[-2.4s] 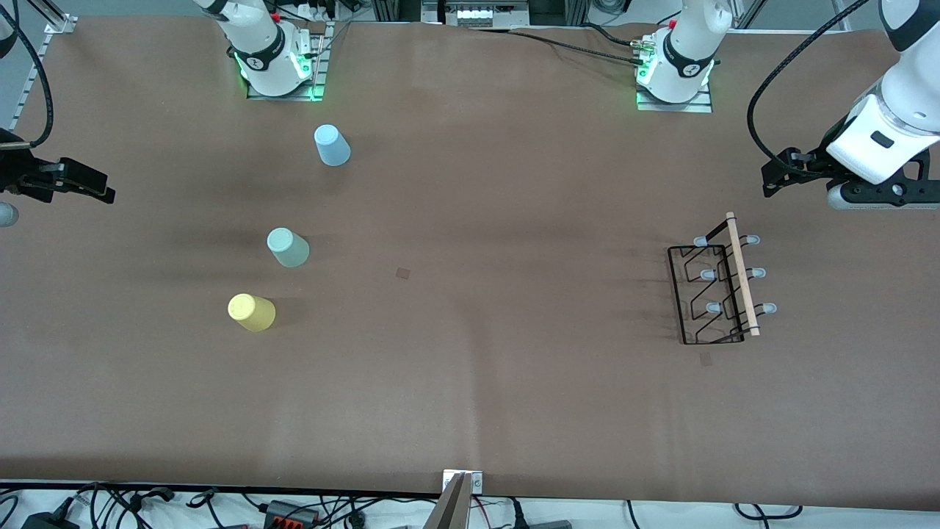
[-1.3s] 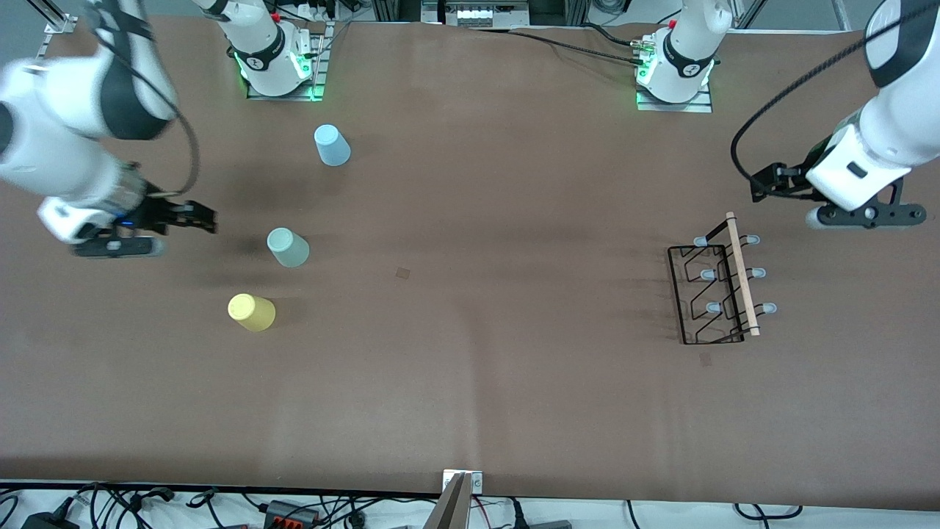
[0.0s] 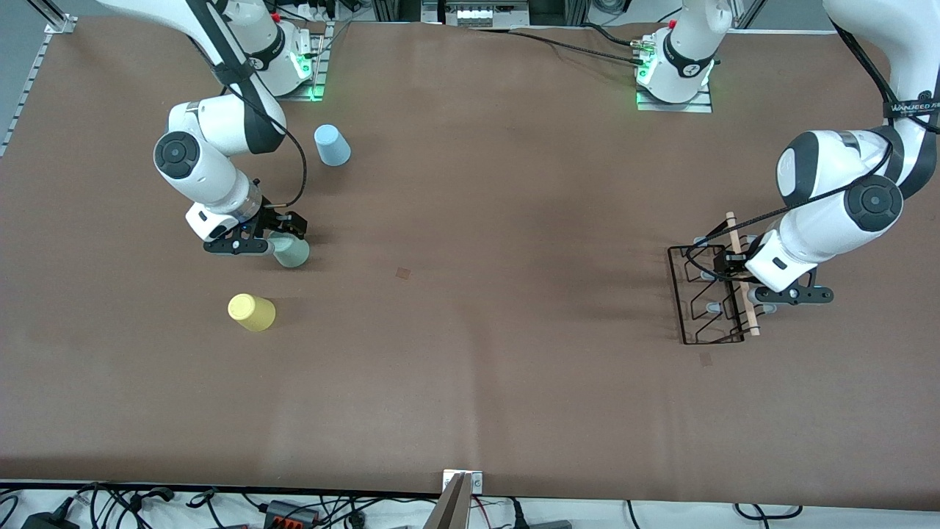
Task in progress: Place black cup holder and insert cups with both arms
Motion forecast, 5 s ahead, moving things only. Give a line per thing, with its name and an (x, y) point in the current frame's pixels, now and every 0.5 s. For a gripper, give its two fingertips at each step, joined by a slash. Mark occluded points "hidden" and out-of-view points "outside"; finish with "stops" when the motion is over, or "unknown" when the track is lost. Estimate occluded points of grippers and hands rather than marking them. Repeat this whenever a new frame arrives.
black wire cup holder with wooden handle: (717, 284) (716, 287) (699, 287) (575, 264) (485, 241) (477, 240) stops
mint green cup: (288, 247) (288, 247) (288, 247) (288, 247) (286, 249) (278, 253) (264, 238) (373, 198) (442, 190) (448, 198) (452, 206)
robot's left gripper: (719, 273)/(755, 273) (730, 271)/(738, 271) (709, 269)/(717, 270) (568, 228)/(575, 230) (484, 216)/(491, 217) (467, 222)/(481, 223) (488, 226)/(532, 230) (634, 246)/(688, 251) (727, 224)/(787, 230) (761, 209)/(820, 214) (778, 198)/(837, 202)
robot's right gripper: (262, 236)/(299, 237) (265, 238)/(302, 238) (263, 238)/(299, 239) (262, 239)/(298, 240) (270, 241)/(295, 242) (259, 245)/(286, 246) (248, 226)/(278, 229) (362, 180)/(390, 188) (430, 172)/(457, 182) (435, 174)/(466, 186) (372, 207)/(414, 220)

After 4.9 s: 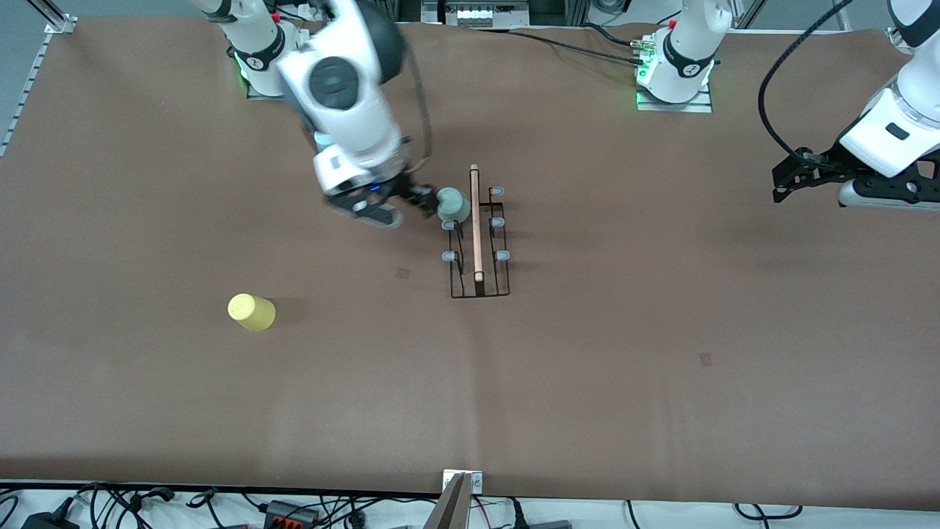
yellow cup: (251, 312) (251, 312) (251, 312) (251, 312) (251, 312) (249, 316) (307, 293) (381, 263) (421, 257) (443, 263) (454, 262)
robot's left gripper: (777, 198)/(836, 202) (779, 197)/(838, 201) (779, 191)/(839, 195) (783, 190)/(844, 194) (777, 199)/(836, 203) (761, 208)/(820, 214) (769, 210)/(828, 211) (780, 209)/(840, 209) (786, 209)/(846, 208) stops
robot's right gripper: (390, 199)/(430, 213) (252, 258)/(295, 261) (212, 291)/(255, 282) (217, 304)/(258, 295) (222, 311)/(262, 303) (230, 316)/(257, 310) (253, 284)/(285, 282) (366, 241)/(396, 248) (424, 242)/(452, 252) (428, 247)/(463, 259) (322, 267)/(367, 281)

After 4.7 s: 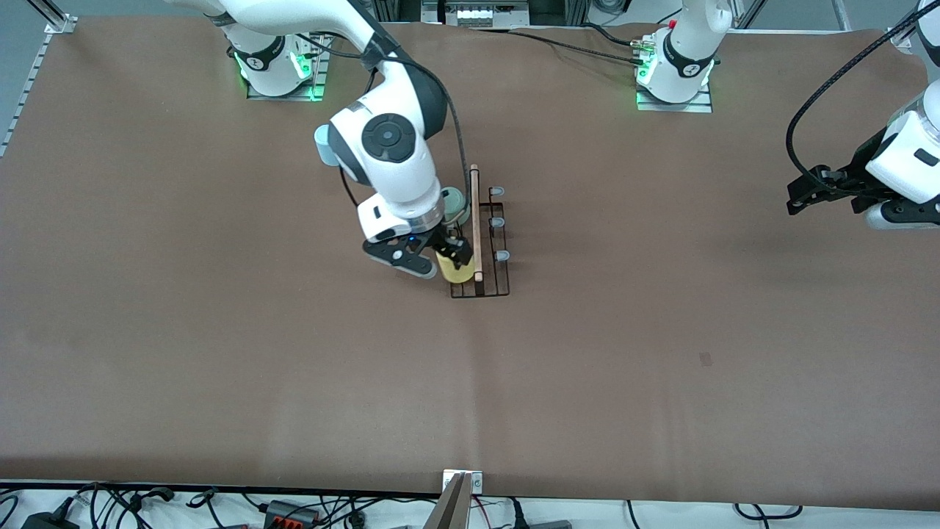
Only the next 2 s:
robot's right gripper: (416, 251)/(456, 266) (232, 261)/(281, 273) (22, 197)/(83, 206) (27, 192)/(88, 198) (28, 191)/(89, 196)

